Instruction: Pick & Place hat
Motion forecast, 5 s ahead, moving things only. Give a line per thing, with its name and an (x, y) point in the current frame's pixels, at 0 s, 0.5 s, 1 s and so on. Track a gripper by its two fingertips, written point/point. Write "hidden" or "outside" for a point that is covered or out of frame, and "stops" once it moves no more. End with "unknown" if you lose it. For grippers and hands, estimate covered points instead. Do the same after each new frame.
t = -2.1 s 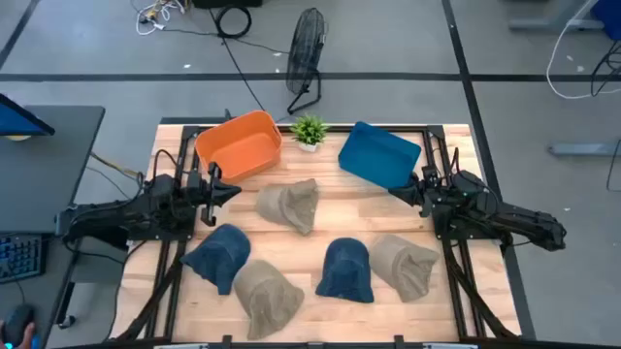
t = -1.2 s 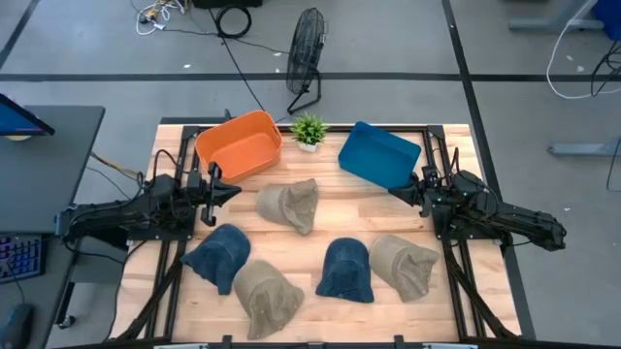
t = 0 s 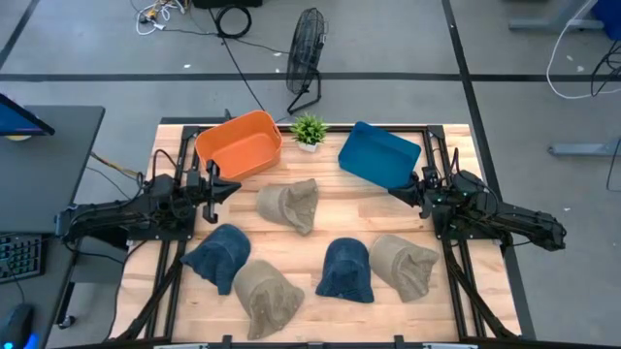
robot's left gripper: (241, 185)/(241, 185) (229, 172)/(229, 172) (249, 151)/(249, 151) (258, 127)/(258, 128) (268, 138)/(268, 140) (291, 147)/(289, 157) (296, 154)/(295, 163) (296, 160)/(296, 169) stops
robot's right gripper: (388, 191)/(388, 191) (403, 179)/(402, 178) (428, 157)/(427, 156) (399, 146)/(399, 145) (390, 139)/(389, 138) (370, 136)/(370, 134) (363, 173)/(363, 171) (360, 209)/(359, 202) (351, 249)/(348, 238) (345, 273)/(342, 262) (344, 270)/(343, 264)

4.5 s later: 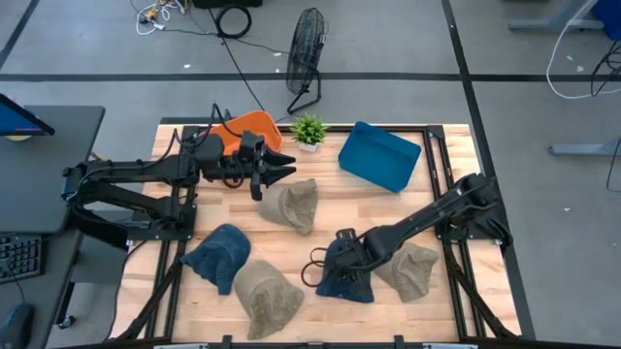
blue cap: (345, 271) (353, 268) (360, 252) (373, 188) (386, 151) (386, 150) (385, 158) (387, 162) stops
tan cap: (404, 266) (411, 265) (415, 261) (411, 251) stops
robot's left gripper: (296, 160)/(296, 169) (296, 160)/(296, 169) (296, 160)/(296, 169) (296, 160)/(296, 169) (296, 160)/(296, 168) (296, 159)/(296, 168) (296, 159)/(296, 168) (296, 160)/(296, 168) (289, 171)/(291, 179) (238, 219)/(240, 229) (216, 237)/(220, 247)
robot's right gripper: (345, 273)/(342, 262) (344, 270)/(343, 264) (361, 251)/(361, 250) (375, 183)/(375, 182) (389, 146)/(389, 146) (384, 143)/(384, 143) (382, 159)/(382, 159) (387, 168)/(384, 166) (382, 169)/(382, 168) (355, 189)/(354, 187) (334, 182)/(333, 180)

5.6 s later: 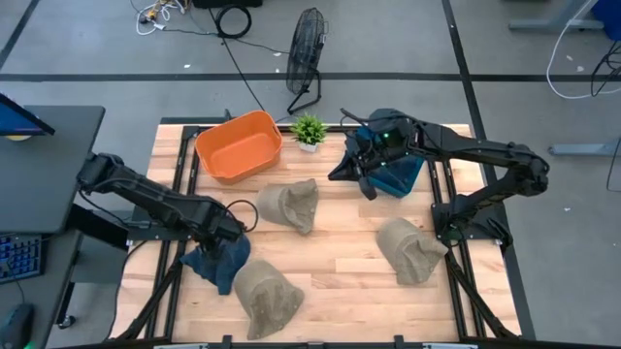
blue cap: (219, 257) (221, 260) (233, 252) (285, 220) (305, 219) (313, 222) (333, 208) (373, 176) (389, 160) (388, 163) (387, 169)
tan cap: (267, 298) (267, 298) (288, 303) stops
robot's left gripper: (202, 241)/(205, 250) (209, 248)/(211, 254) (218, 254)/(218, 254) (269, 228)/(269, 228) (298, 224)/(298, 225) (298, 223)/(299, 224) (297, 214)/(303, 217) (296, 210)/(304, 213) (296, 210)/(304, 213) (296, 210)/(304, 213) (296, 205)/(304, 207)
robot's right gripper: (330, 179)/(329, 177) (327, 179)/(327, 178) (331, 192)/(329, 182) (312, 209)/(308, 191) (305, 221)/(300, 205) (307, 213)/(306, 210) (322, 212)/(322, 211) (367, 167)/(367, 167) (386, 154)/(386, 154) (379, 150)/(379, 150) (377, 157)/(375, 154)

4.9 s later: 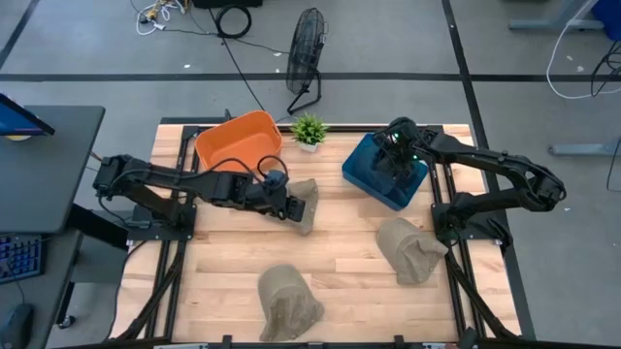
tan cap: (290, 205) (290, 205) (290, 205) (290, 205) (290, 204) (290, 203) (292, 196) (287, 171) (255, 148) (244, 144) (238, 145)
robot's left gripper: (296, 206)/(304, 208) (298, 208)/(305, 210) (294, 204)/(301, 208) (274, 199)/(283, 200) (278, 201)/(287, 203) (279, 199)/(287, 200) (284, 199)/(285, 199) (264, 163)/(265, 163) (243, 138)/(244, 138) (222, 153)/(222, 153) (229, 144)/(230, 143)
robot's right gripper: (377, 157)/(375, 154) (378, 148)/(376, 145) (380, 150)/(379, 146) (378, 163)/(376, 159) (354, 181)/(351, 174) (349, 183)/(345, 173) stops

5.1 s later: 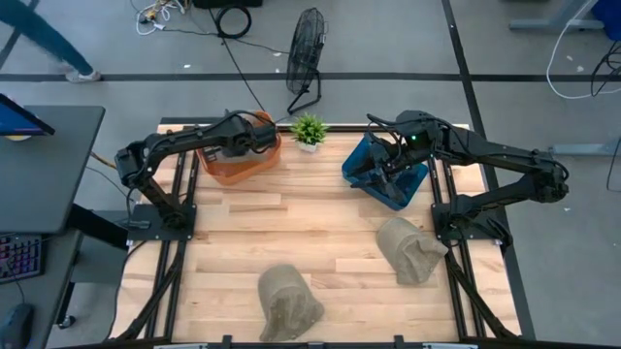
tan cap: (237, 145) (233, 156) (232, 163) stops
tan cap: (288, 303) (288, 303) (288, 303) (288, 303) (288, 303) (288, 303) (288, 303) (288, 303) (289, 299) (280, 257) (268, 197)
robot's left gripper: (228, 144)/(229, 144) (220, 159)/(221, 159) (219, 166)/(225, 165) (241, 156)/(251, 159) (270, 214)/(278, 222) (270, 275)/(276, 286) (270, 285)/(280, 300) (269, 298)/(279, 313) (274, 296)/(276, 299) (273, 275)/(273, 275) (263, 191)/(263, 191)

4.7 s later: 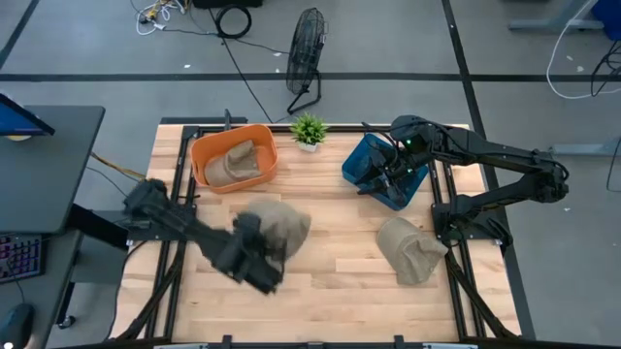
tan cap: (275, 232) (264, 174) (254, 142) (243, 149) (233, 157) stops
robot's left gripper: (260, 238)/(261, 239) (259, 169)/(260, 169) (251, 152)/(252, 152) (221, 151)/(221, 151) (228, 161)/(228, 160) (229, 169)/(230, 168) (231, 166)/(237, 162) (257, 135)/(265, 132) (303, 165)/(309, 168) (322, 220)/(328, 226) (322, 228)/(328, 233)
robot's right gripper: (358, 193)/(355, 184) (358, 193)/(355, 184) (360, 190)/(358, 181) (361, 184)/(359, 175) (359, 182)/(357, 174) (357, 187)/(354, 174) (363, 192)/(359, 178) (394, 218)/(386, 205) (417, 248)/(406, 236) (428, 277)/(417, 267) (413, 264)/(404, 253)

